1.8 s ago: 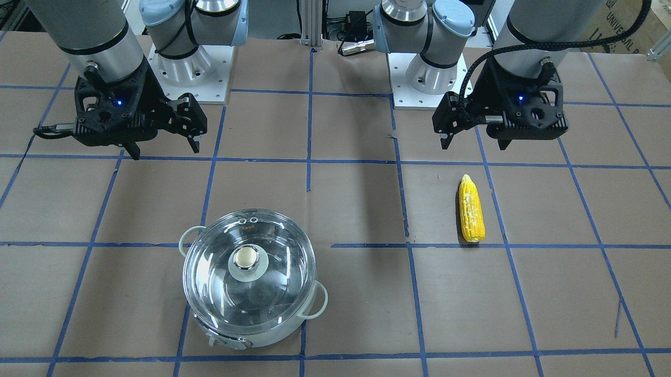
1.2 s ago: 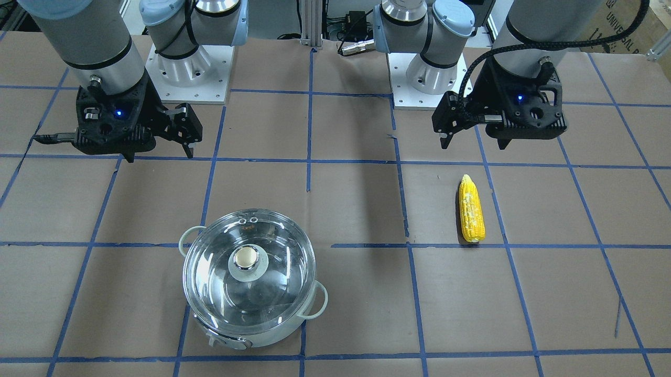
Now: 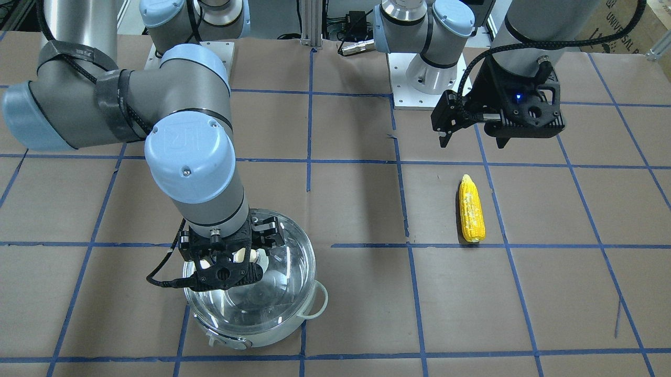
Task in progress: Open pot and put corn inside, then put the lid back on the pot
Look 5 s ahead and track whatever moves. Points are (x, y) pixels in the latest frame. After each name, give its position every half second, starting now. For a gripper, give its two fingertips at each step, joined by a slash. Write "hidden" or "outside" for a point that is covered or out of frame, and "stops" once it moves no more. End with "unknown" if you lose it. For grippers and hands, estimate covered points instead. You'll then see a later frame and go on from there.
glass pot lid: (248, 269) (248, 269) (248, 269) (239, 258) (202, 214) (164, 170) (153, 163) (148, 167) stops
yellow corn cob: (472, 209) (472, 209) (472, 209) (472, 209) (472, 209) (472, 209) (472, 209) (472, 209) (472, 209) (469, 209) (456, 209)
robot's left gripper: (496, 145)/(444, 144) (495, 146)/(443, 145) (495, 147)/(443, 146) (495, 147)/(443, 146) (495, 147)/(443, 146) (485, 150)/(437, 149) (497, 177)/(455, 173) (487, 213)/(449, 207) (494, 220)/(459, 214) (483, 222)/(464, 218) (476, 218)/(464, 217)
robot's right gripper: (265, 251)/(214, 259) (267, 256)/(219, 264) (266, 258)/(227, 264) (260, 259)/(233, 264) (233, 226)/(204, 230) (171, 155)/(141, 159) (159, 152)/(129, 156) stops

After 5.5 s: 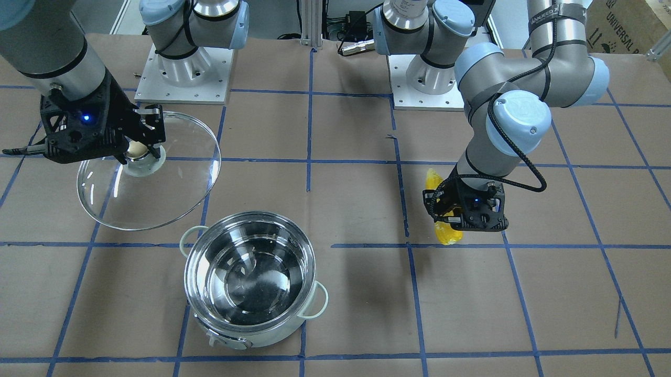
glass pot lid: (149, 170) (127, 167) (106, 165) (95, 163) (94, 162) (102, 164) (128, 177) (214, 227) (236, 244) (248, 255) (252, 261)
yellow corn cob: (443, 208) (377, 230) (310, 252) (272, 268) (263, 276) (267, 278) stops
robot's left gripper: (451, 220)/(437, 219) (382, 235)/(366, 234) (309, 258)/(292, 257) (281, 274)/(264, 273) (273, 283)/(250, 281) (300, 268)/(251, 265) (383, 239)/(332, 235) (467, 185)/(416, 181) (489, 152)/(437, 149) (497, 152)/(445, 150) (505, 151)/(451, 150)
robot's right gripper: (158, 155)/(129, 161) (144, 157)/(115, 161) (114, 152)/(84, 155) (100, 149)/(71, 151) (100, 149)/(71, 151) (102, 150)/(73, 152) (156, 164)/(127, 167) (234, 216)/(206, 223) (261, 245)/(235, 254) (264, 248)/(238, 257) (264, 251)/(239, 260)

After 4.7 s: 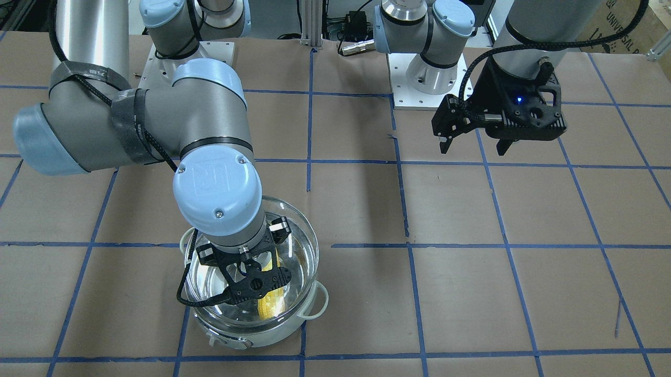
robot's right gripper: (264, 248)/(238, 257) (264, 252)/(239, 261) (265, 253)/(240, 263) (270, 252)/(231, 266) (270, 244)/(221, 261) (258, 247)/(209, 263) (253, 249)/(203, 265) (279, 243)/(231, 257) (260, 250)/(211, 264) (256, 250)/(206, 264) (243, 210)/(192, 222)

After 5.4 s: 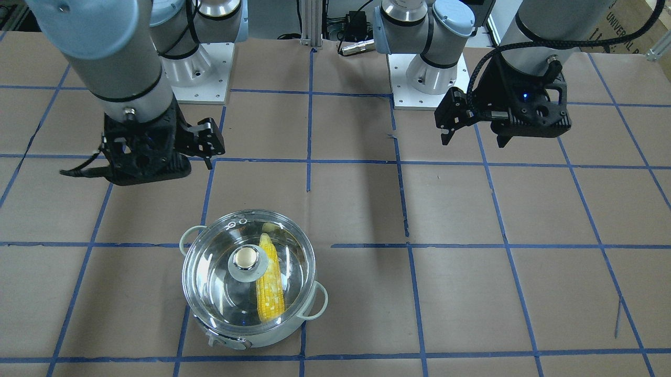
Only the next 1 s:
robot's right gripper: (210, 169)/(154, 177) (179, 160)/(125, 163) (180, 164)/(126, 167)

